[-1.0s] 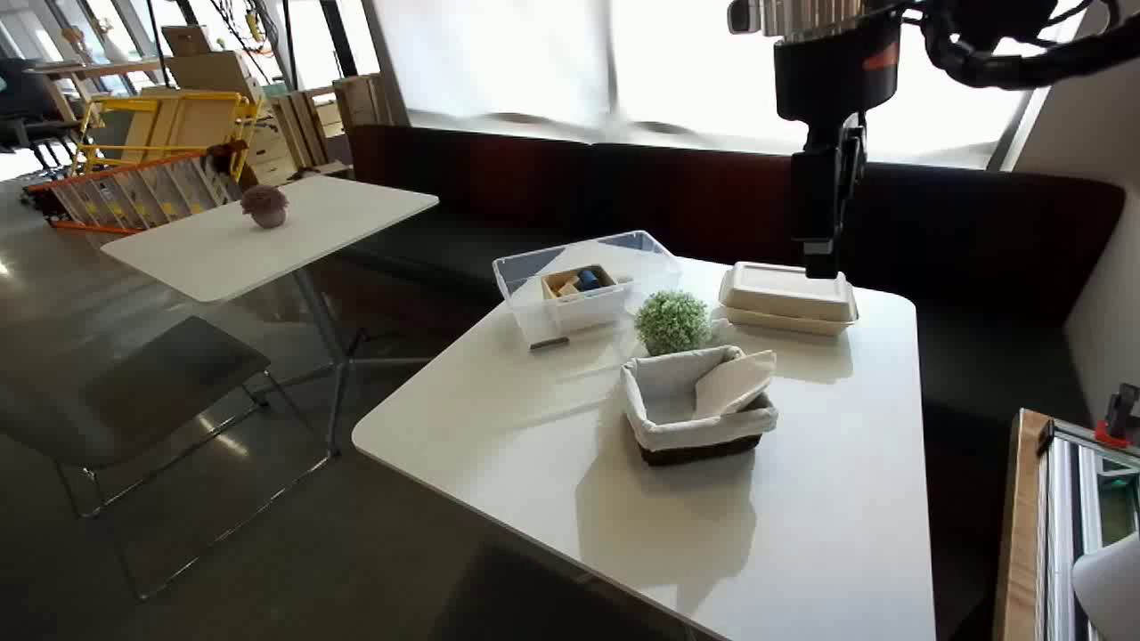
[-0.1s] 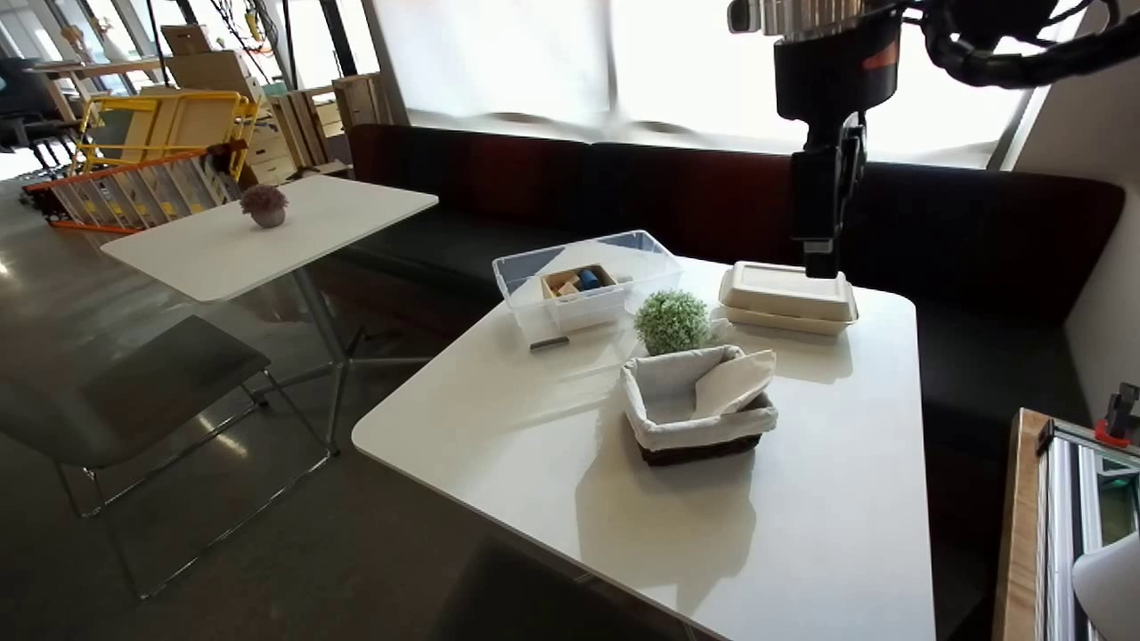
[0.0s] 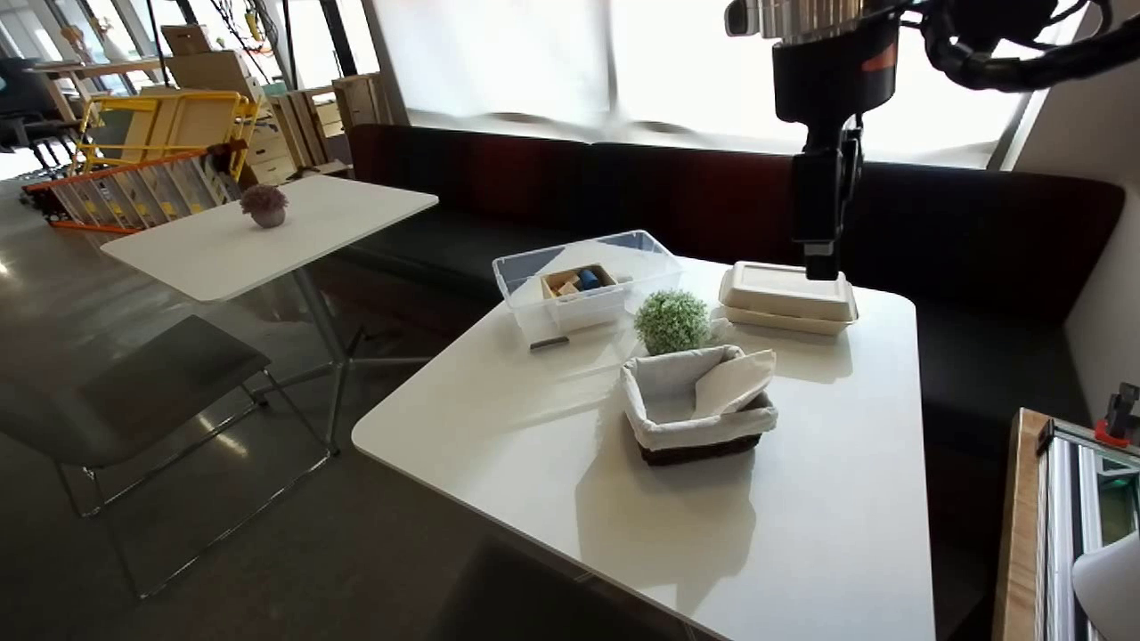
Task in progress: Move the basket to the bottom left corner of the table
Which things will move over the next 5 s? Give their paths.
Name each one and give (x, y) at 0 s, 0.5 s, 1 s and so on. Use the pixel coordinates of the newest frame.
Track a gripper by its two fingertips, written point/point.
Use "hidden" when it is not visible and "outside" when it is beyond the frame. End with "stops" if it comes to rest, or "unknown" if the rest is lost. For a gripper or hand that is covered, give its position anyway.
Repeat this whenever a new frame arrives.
dark wicker basket with white liner: (696, 406) (696, 406) (696, 406) (696, 406) (696, 406) (696, 406) (696, 406) (699, 410) (700, 420) (670, 430) (644, 429)
gripper: (839, 225)/(822, 274) (757, 286)/(766, 332) (671, 295)/(683, 338) (642, 281)/(651, 324) (656, 307)/(665, 347) (656, 328)/(665, 366) (653, 342)/(666, 380) (650, 364)/(664, 389) (651, 387)/(655, 394) (642, 401)/(644, 407) (623, 381)/(622, 387)

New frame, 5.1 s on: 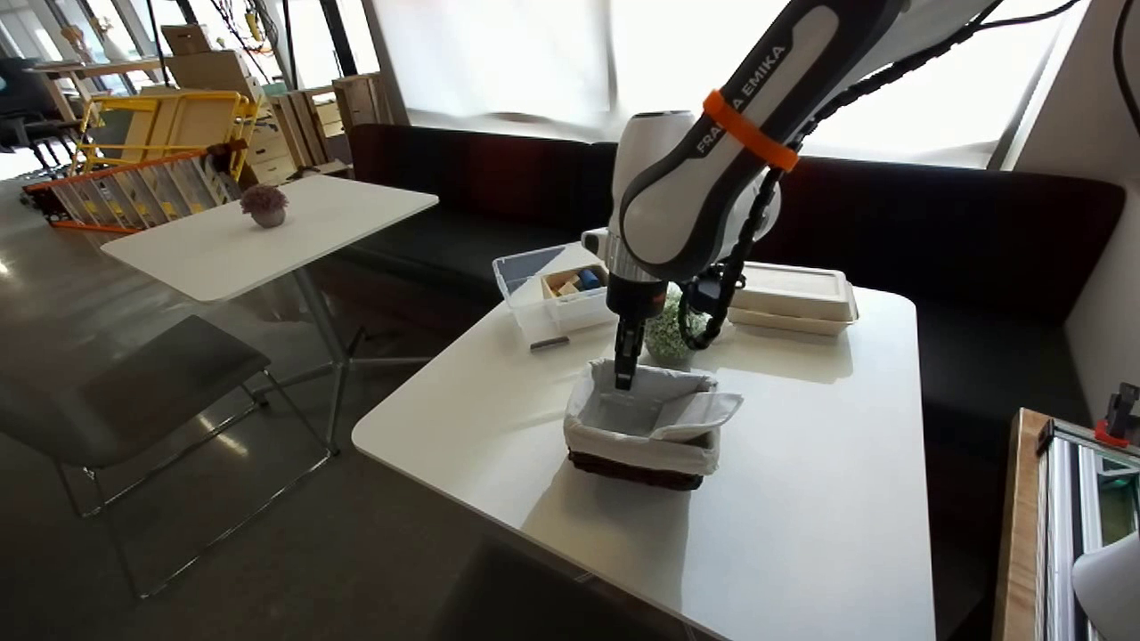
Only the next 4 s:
dark wicker basket with white liner: (641, 427) (624, 430) (547, 445) (484, 435) (454, 418) (444, 411) stops
gripper: (623, 381)/(622, 387) (615, 383)/(613, 389) (556, 392)/(551, 399) (504, 382)/(498, 388) (472, 372)/(467, 378) (462, 363)/(453, 372) (460, 331)/(432, 360) (480, 226)/(456, 265) (597, 220)/(589, 248)

